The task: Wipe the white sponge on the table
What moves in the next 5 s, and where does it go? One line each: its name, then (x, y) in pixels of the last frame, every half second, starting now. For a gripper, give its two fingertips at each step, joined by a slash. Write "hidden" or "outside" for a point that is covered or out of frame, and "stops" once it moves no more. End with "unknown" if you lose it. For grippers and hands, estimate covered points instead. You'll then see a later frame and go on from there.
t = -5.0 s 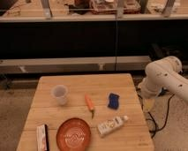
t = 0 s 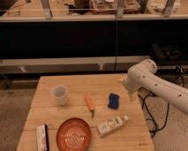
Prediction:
blue sponge: (114, 101) (114, 101) (114, 101) (114, 101) (114, 101) (115, 102) (115, 102) (116, 102) (116, 102) (117, 103) (120, 103)
robot's right gripper: (130, 99)/(118, 83) (128, 100)/(115, 84) (127, 100)/(113, 86) (125, 100)/(110, 87) (123, 99)/(106, 90) (121, 100)/(104, 95) (119, 103)/(102, 99) (118, 101)/(104, 98) (118, 102)/(103, 99) (120, 102)/(103, 99) (120, 102)/(103, 98)

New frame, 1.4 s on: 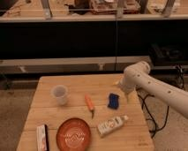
blue sponge: (114, 101) (114, 101) (115, 102) (115, 102) (116, 102) (116, 102) (117, 102) (119, 103) stops
robot's right gripper: (126, 100)/(112, 87) (124, 99)/(107, 89) (122, 100)/(105, 94) (119, 102)/(102, 98) (119, 102)/(103, 98) (118, 102)/(104, 99) (119, 102)/(104, 99) (120, 102)/(102, 98) (122, 98)/(104, 95) (126, 95)/(107, 92) (127, 101)/(109, 98)

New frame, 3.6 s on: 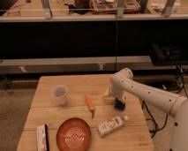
robot's right gripper: (120, 102)/(103, 98) (123, 97)/(104, 93) (126, 96)/(108, 92) (127, 102)/(109, 100) (126, 101)/(109, 98) (126, 102)/(109, 99) (127, 101)/(109, 99) (127, 101)/(109, 99) stops

